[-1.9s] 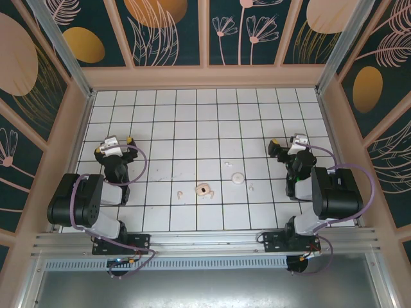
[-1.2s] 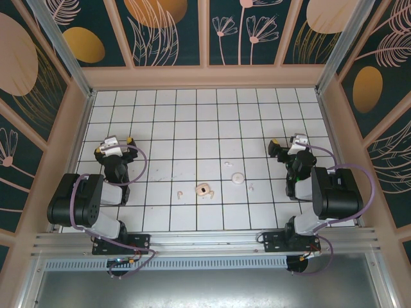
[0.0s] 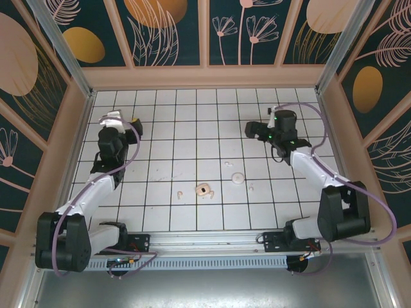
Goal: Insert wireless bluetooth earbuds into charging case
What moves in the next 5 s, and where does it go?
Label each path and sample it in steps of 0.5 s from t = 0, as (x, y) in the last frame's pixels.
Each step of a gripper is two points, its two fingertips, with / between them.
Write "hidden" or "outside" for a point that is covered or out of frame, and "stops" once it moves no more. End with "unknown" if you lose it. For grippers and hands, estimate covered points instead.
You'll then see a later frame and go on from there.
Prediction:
white round charging case: (238, 178) (238, 178) (238, 178) (239, 179) (235, 175) (215, 154) (197, 137) (193, 138) (191, 139) (194, 142) (198, 145)
robot's left gripper: (117, 122)/(134, 119) (135, 132)/(151, 131) (137, 135)/(152, 134) (137, 135)/(152, 134) (140, 136)/(154, 135) (168, 127)/(177, 128) (185, 130)/(191, 133) (185, 134)/(190, 137) (187, 136)/(189, 137) (188, 137)/(190, 137) (196, 142)/(196, 144)
robot's right gripper: (249, 127)/(270, 128) (231, 164)/(249, 165) (230, 178)/(246, 179) (231, 179)/(244, 180) (231, 177)/(242, 178) (218, 143)/(228, 140) (191, 142)/(199, 134) (187, 141)/(194, 133) (184, 142)/(191, 133) (185, 147)/(196, 131) (207, 140)/(210, 127)

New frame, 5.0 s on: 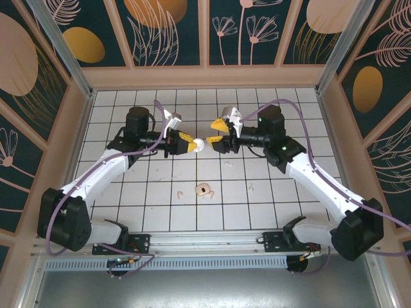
robot's left gripper: (196, 142)/(196, 144) (196, 143)/(196, 144) (196, 143)/(196, 145) (192, 139)/(194, 150) (192, 142)/(193, 153) (192, 147)/(192, 151) (191, 146)/(192, 149) (191, 147)/(192, 150) (190, 146)/(191, 149) (195, 149)/(196, 151) (195, 149)/(196, 151)
robot's right gripper: (207, 140)/(210, 126) (203, 149)/(202, 138) (200, 148)/(199, 143) (202, 146)/(201, 142) (196, 151)/(195, 147) (195, 149)/(195, 144) (194, 146)/(194, 137) (198, 135)/(199, 125) (218, 134)/(225, 131) (238, 175)/(246, 175) (236, 179)/(244, 180)

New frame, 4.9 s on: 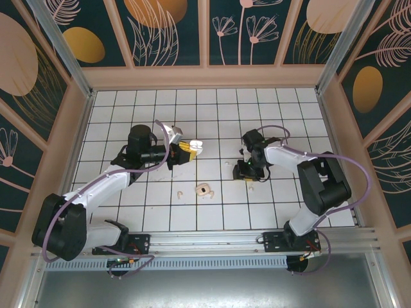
robot's right gripper: (235, 179)/(244, 179) (238, 181)/(247, 181) (245, 190)/(253, 191) (246, 187)/(253, 187) (246, 190)/(253, 190) (246, 194)/(253, 194) (248, 193)/(253, 193) (236, 168)/(240, 168) (214, 145)/(218, 143) (202, 143)/(206, 140) (199, 143)/(202, 140)

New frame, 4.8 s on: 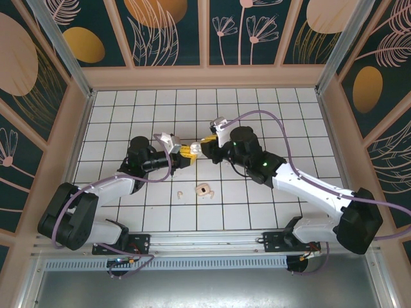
robot's left gripper: (196, 152)/(197, 154) (196, 150)/(197, 153) (195, 149)/(196, 151) (195, 148)/(196, 151) (195, 147)/(196, 149) stops
robot's right gripper: (200, 142)/(203, 140) (197, 144)/(200, 141) (195, 145)/(199, 142) (195, 147)/(199, 144) (194, 148)/(201, 141) (200, 141)/(212, 135) (198, 148)/(208, 144) (200, 146)/(208, 143) (203, 145)/(211, 142) (217, 151)/(225, 150) (223, 161)/(232, 158)

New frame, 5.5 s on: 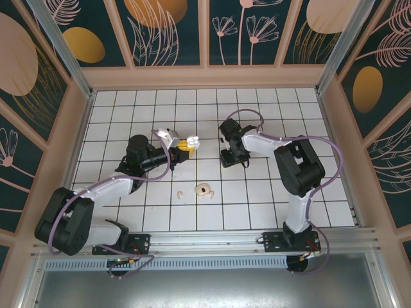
white round charging case: (193, 143) (193, 143) (193, 143) (193, 143) (193, 142) (193, 140) (193, 136) (193, 135) (192, 133) stops
robot's left gripper: (192, 145)/(193, 147) (192, 145)/(193, 147) (192, 145)/(193, 147) (192, 145)/(193, 147) (192, 145)/(193, 147) (192, 143)/(193, 145) (193, 139)/(194, 141) (193, 137)/(194, 140) (192, 136)/(194, 138) stops
robot's right gripper: (226, 164)/(235, 160) (226, 160)/(235, 157) (228, 159)/(235, 158) (228, 161)/(234, 160) (229, 162)/(233, 161) (225, 147)/(229, 147) (209, 122)/(213, 122) (194, 121)/(197, 119) (191, 126)/(194, 125) stops

